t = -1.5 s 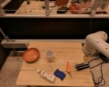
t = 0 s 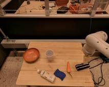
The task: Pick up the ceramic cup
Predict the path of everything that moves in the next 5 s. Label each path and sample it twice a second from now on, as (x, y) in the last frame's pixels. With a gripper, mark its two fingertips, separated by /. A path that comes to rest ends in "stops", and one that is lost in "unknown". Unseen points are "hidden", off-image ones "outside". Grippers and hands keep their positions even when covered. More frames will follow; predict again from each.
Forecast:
robot's right gripper: (85, 62)/(81, 50) (80, 60)/(76, 48) (77, 59)/(72, 47) (73, 57)/(68, 45) (68, 55)/(62, 45) (66, 54)/(58, 44) (63, 54)/(56, 44) (60, 54)/(52, 45) (58, 55)/(50, 46) (58, 56)/(49, 47) (58, 57)/(49, 49)

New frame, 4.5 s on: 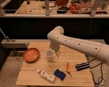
translucent white cup: (50, 55) (50, 55) (50, 55) (50, 55) (50, 55) (50, 55) (50, 55) (50, 55) (51, 55) (53, 55) (53, 53)
robot's right gripper: (58, 56)/(49, 47) (58, 57)/(49, 49) (58, 57)/(49, 50) (58, 58)/(49, 51) (58, 58)/(49, 51) (58, 58)/(49, 52) (58, 58)/(49, 52) (56, 57)/(50, 54) (56, 55)/(52, 53) (55, 53)/(54, 52) (56, 51)/(55, 50)

